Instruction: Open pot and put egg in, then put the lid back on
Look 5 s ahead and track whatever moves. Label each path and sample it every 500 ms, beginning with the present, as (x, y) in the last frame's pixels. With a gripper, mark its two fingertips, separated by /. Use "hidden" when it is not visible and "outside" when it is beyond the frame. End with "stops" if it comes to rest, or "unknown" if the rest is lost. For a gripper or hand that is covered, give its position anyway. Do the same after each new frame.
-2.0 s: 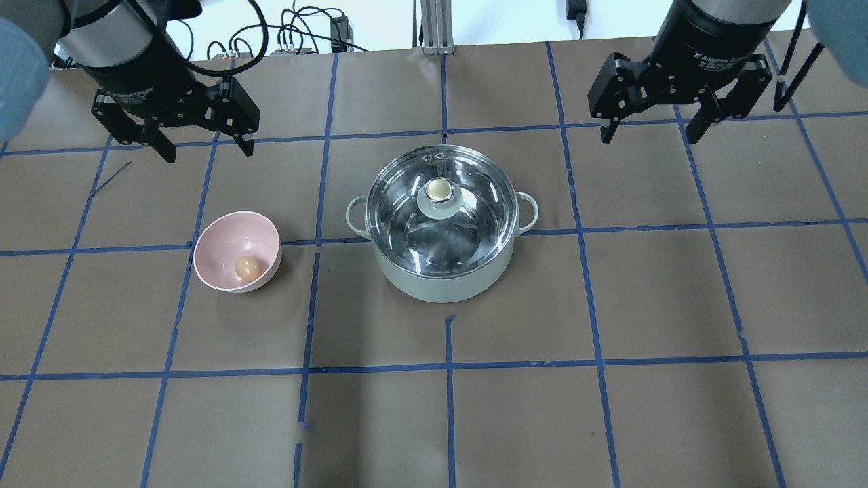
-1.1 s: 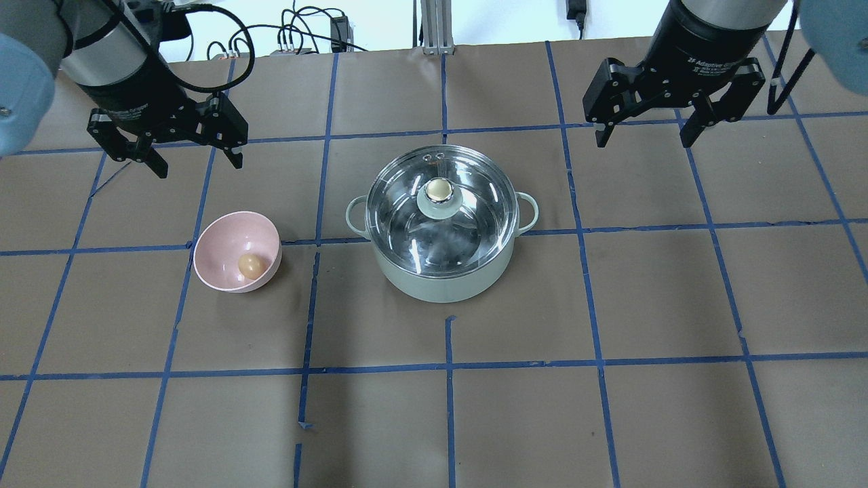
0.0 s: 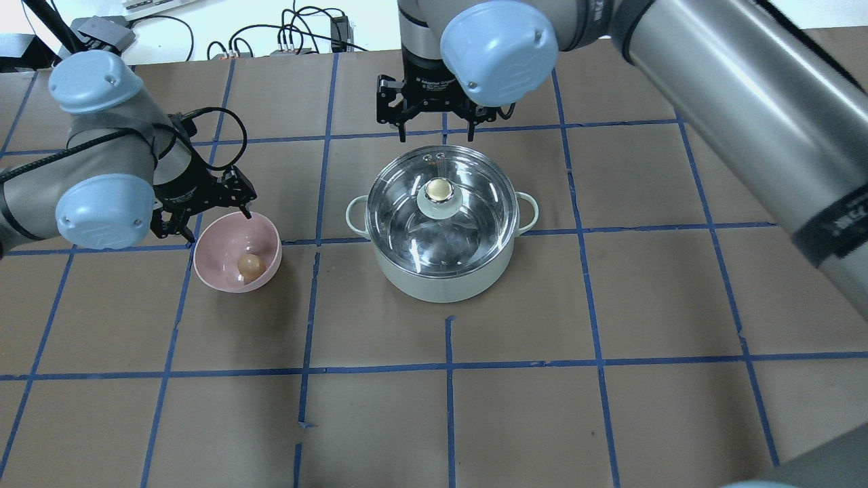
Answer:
glass pot lid with knob: (442, 210) (442, 210) (442, 210) (442, 210) (441, 210) (439, 202) (492, 177) (572, 168) (646, 187) (662, 167) (663, 165)
robot's left gripper: (196, 237)/(247, 215) (198, 255)/(244, 227) (209, 256)/(252, 226) (212, 258)/(252, 226) (215, 261)/(255, 230) (221, 267)/(259, 236) (223, 270)/(262, 240) (223, 271)/(263, 241) (229, 269)/(268, 240) (233, 268)/(268, 243) (241, 266)/(263, 250)
robot's right gripper: (411, 140)/(472, 140) (412, 178)/(469, 177) (415, 194)/(471, 192) (423, 197)/(464, 196) (428, 199)/(458, 198) (424, 191)/(455, 190) (452, 152)/(487, 153) (599, 138)/(643, 140) (644, 170)/(687, 171) (650, 141)/(694, 142) (648, 142)/(693, 142)

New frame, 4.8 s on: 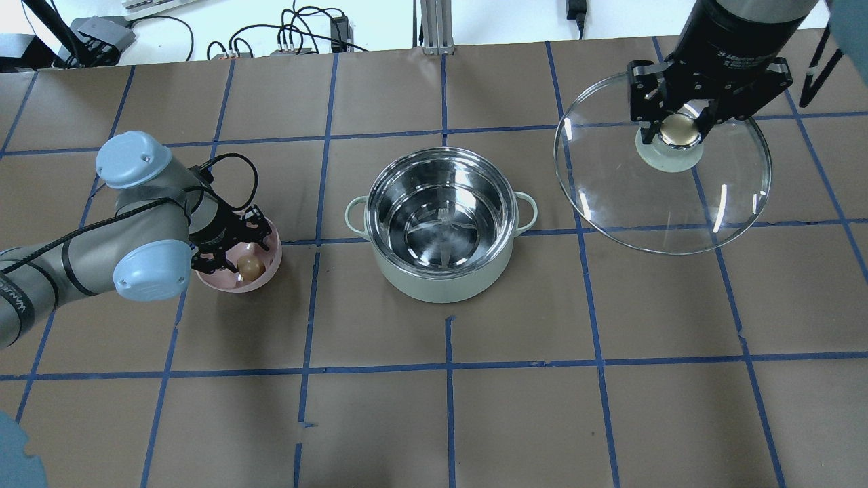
brown egg: (250, 267) (252, 263) (252, 261) (251, 255) (260, 234) (306, 195) (378, 184) (398, 188) (408, 192) (420, 195) (418, 196)
robot's left gripper: (238, 267)/(265, 248) (243, 265)/(262, 252) (241, 264)/(260, 251) (238, 256)/(258, 243) (240, 237)/(260, 224) (290, 191)/(310, 176) (368, 181)/(389, 167) (385, 184)/(407, 173) (390, 190)/(412, 181) (405, 187)/(427, 179) (409, 181)/(430, 172)

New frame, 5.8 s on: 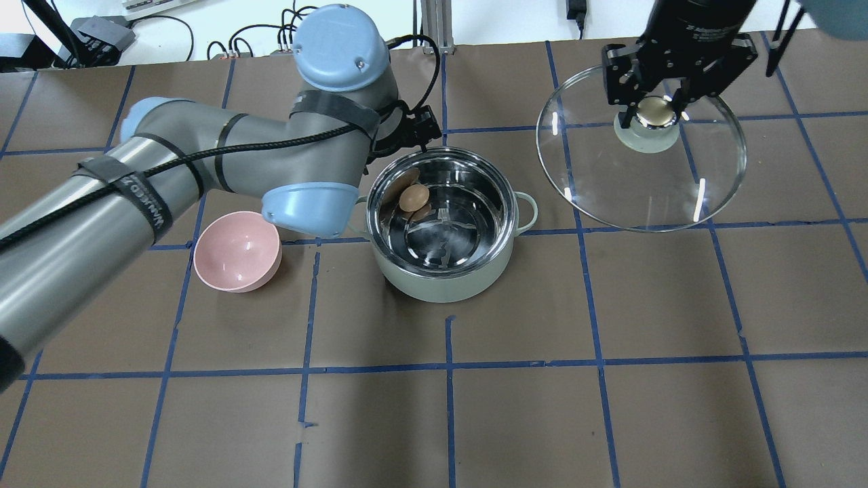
glass pot lid with knob: (642, 148) (527, 159) (458, 181) (439, 195) (439, 200) (439, 206) stops
robot's left gripper: (366, 166)/(418, 145) (278, 172)/(340, 156) (182, 168)/(256, 161) (138, 156)/(214, 157) (152, 143)/(223, 146) (165, 146)/(236, 148) (168, 152)/(239, 149) (175, 156)/(247, 151) stops
robot's right gripper: (626, 126)/(668, 124) (511, 140)/(545, 137) (442, 162)/(473, 162) (425, 173)/(456, 174) (425, 182)/(455, 182) (423, 190)/(454, 191) (424, 192)/(454, 193) (427, 195)/(457, 195) (428, 199)/(458, 199) (427, 194)/(459, 194) (466, 137)/(533, 142)

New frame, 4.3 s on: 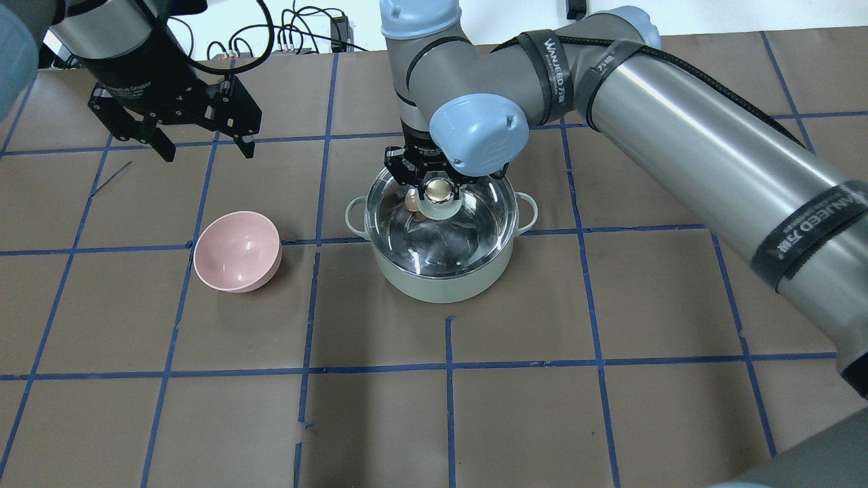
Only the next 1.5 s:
robot's right gripper: (428, 199)/(458, 199) (423, 165)/(475, 167) (546, 120)/(624, 127) (628, 144)/(711, 150)

